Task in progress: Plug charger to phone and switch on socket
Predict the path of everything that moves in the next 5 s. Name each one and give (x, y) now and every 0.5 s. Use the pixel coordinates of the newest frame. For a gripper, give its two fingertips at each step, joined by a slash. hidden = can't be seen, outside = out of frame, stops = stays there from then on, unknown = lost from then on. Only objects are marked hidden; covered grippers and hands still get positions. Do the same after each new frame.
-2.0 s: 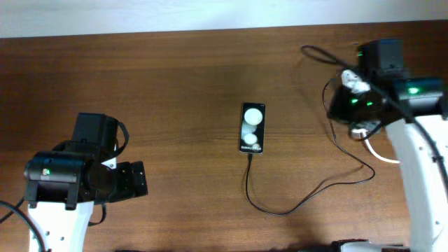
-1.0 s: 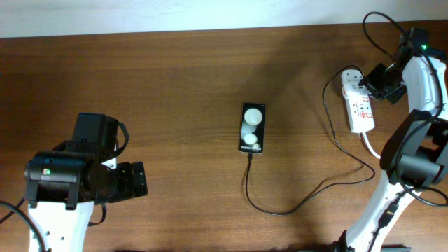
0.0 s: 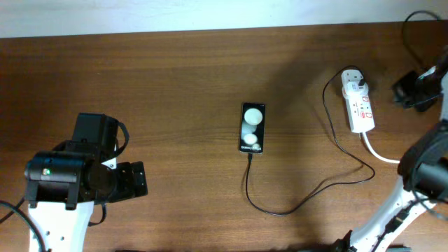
robot's right gripper: (389, 102)/(389, 102) (375, 98)/(375, 98) (367, 95)/(367, 96) (365, 96)/(365, 96) (364, 97)/(365, 97) (364, 99)/(364, 99) (396, 84)/(396, 84) (353, 93)/(375, 121) (359, 87)/(382, 116) (379, 92)/(408, 121) (366, 163)/(406, 170)

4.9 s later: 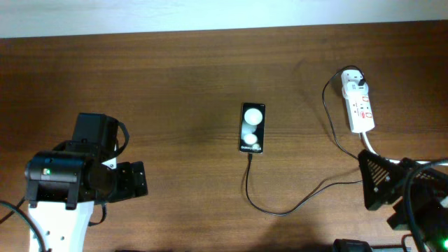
robot's left gripper: (95, 196)/(139, 185) (95, 196)/(139, 185) (95, 196)/(139, 185) (95, 196)/(139, 185) (95, 196)/(139, 185) (95, 196)/(139, 185) (95, 196)/(139, 185) (95, 196)/(139, 185) (95, 196)/(139, 185) (95, 196)/(139, 185) (84, 212)/(130, 199)
robot's right gripper: (361, 153)/(400, 160) (367, 174)/(407, 181) (364, 195)/(405, 193) (378, 214)/(421, 214) (336, 176)/(370, 170) (324, 148)/(356, 148) (316, 149)/(346, 152) (313, 152)/(349, 150) stops

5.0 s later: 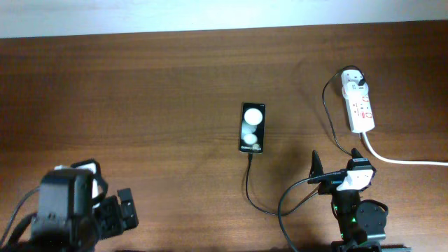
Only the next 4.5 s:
robot's left gripper: (84, 212)/(130, 199) (98, 188)/(138, 177) (120, 170)/(154, 164) (118, 162)/(155, 161) stops

